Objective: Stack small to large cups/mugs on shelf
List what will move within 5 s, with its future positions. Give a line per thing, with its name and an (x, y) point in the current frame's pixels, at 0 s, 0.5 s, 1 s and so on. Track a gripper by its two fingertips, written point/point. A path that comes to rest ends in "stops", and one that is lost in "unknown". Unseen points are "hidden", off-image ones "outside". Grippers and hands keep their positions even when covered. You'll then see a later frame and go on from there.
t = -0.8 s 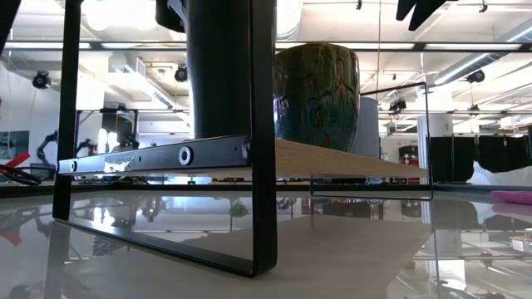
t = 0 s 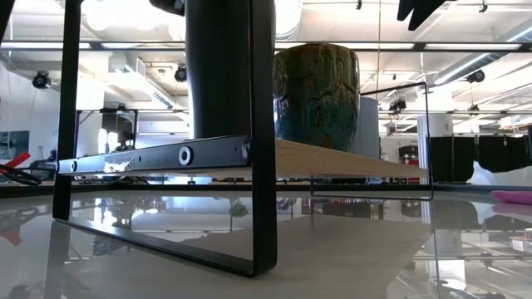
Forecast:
robot's left gripper: (222, 29)/(231, 16) outside outside outside outside outside (136, 31)/(131, 20) (133, 75)/(129, 65) (135, 91)/(131, 80) (137, 105)/(134, 95) (138, 111)/(135, 102)
robot's right gripper: (401, 22)/(410, 31) (401, 15)/(409, 27) outside outside outside outside outside outside/(432, 15) (434, 26)/(418, 53) (431, 55)/(418, 78) (431, 55)/(418, 77)

